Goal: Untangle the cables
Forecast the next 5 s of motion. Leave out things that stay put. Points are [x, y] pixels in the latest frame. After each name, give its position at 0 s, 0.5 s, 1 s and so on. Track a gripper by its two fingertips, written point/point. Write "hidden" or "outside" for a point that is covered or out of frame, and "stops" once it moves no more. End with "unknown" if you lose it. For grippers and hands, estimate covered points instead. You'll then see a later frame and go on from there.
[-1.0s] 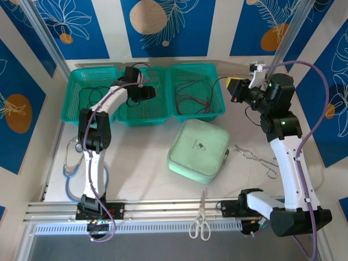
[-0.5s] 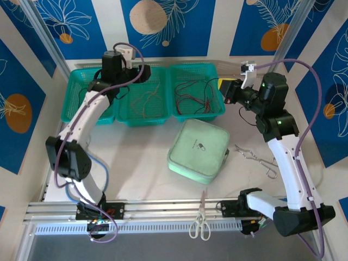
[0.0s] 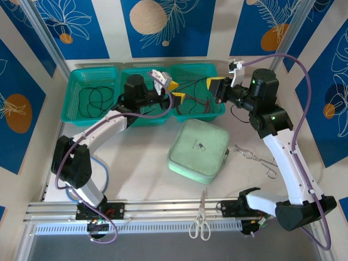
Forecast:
black cable: [196, 93] [192, 92] [187, 90] [159, 73] [111, 51] [95, 59] [92, 81] [91, 95] [96, 103] [100, 100] [100, 100]
robot's left gripper: [177, 86]/[184, 95] [188, 89]/[190, 93] [189, 91]/[189, 91] [158, 72]/[158, 72] [101, 43]/[102, 43] [89, 62]/[89, 62] [95, 90]/[95, 90] [92, 99]/[92, 99] [96, 111]/[102, 107] [90, 88]/[108, 83] [104, 113]/[123, 111]
robot's right gripper: [209, 80]/[209, 80] [202, 85]/[202, 85] [200, 85]/[203, 84] [206, 83]/[217, 80] [205, 85]/[216, 81] [207, 86]/[218, 83] [208, 87]/[218, 84] [209, 88]/[220, 85] [209, 88]/[220, 86] [212, 89]/[223, 87] [218, 107]/[235, 109]

